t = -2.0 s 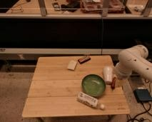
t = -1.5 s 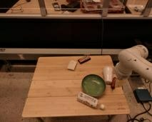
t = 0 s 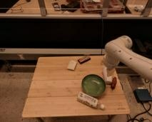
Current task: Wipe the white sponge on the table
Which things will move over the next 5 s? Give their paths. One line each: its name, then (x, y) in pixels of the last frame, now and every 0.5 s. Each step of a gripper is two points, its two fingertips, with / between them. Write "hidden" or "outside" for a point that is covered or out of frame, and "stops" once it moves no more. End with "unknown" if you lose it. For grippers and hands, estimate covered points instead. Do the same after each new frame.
robot's right gripper: (108, 75)/(100, 63) (96, 66)/(86, 56) (93, 63)/(82, 54) (89, 56)/(76, 50) (83, 55)/(70, 51) (73, 58)/(61, 56) (73, 57)/(62, 56) (75, 61)/(64, 60) (77, 64)/(66, 62) (76, 66)/(66, 64) (74, 67)/(66, 65)

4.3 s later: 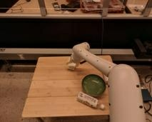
white sponge: (72, 65) (72, 65) (71, 65) (70, 62) (64, 62) (58, 65) (55, 75) (54, 87) (60, 92) (69, 90) (64, 85)
robot's right gripper: (76, 65)/(66, 63) (76, 67)/(65, 64) (73, 68)/(68, 67) (71, 65)/(71, 65) (65, 62)/(64, 62) (62, 66)/(61, 66) (55, 79)/(54, 79) (56, 89)/(55, 89) (62, 95)/(61, 94) (74, 92)/(73, 92) (74, 82)/(73, 82)

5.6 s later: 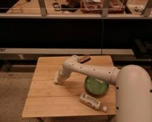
white sponge: (58, 78) (60, 86) (62, 94) (70, 88) (70, 81) (61, 79) (54, 86) (63, 90) (72, 87) (69, 82) (62, 77)
robot's right gripper: (59, 80)/(58, 79) (56, 87)/(55, 87) (64, 96)/(63, 96) (72, 91)/(71, 91) (72, 83)/(71, 83) (62, 79)/(61, 79) (55, 86)/(54, 86) (64, 93)/(63, 93) (76, 89)/(75, 89) (73, 81)/(73, 80) (66, 76)/(65, 76)

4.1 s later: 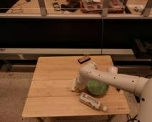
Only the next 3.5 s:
white sponge: (74, 85) (68, 81) (61, 76) (54, 79) (54, 88) (60, 95) (68, 93) (72, 88)
robot's right gripper: (77, 88)/(76, 88) (72, 79)/(71, 79) (63, 75)/(62, 75) (56, 80)/(55, 80) (56, 89)/(55, 89) (63, 97)/(62, 97) (70, 95)/(69, 95) (74, 89)/(73, 89)

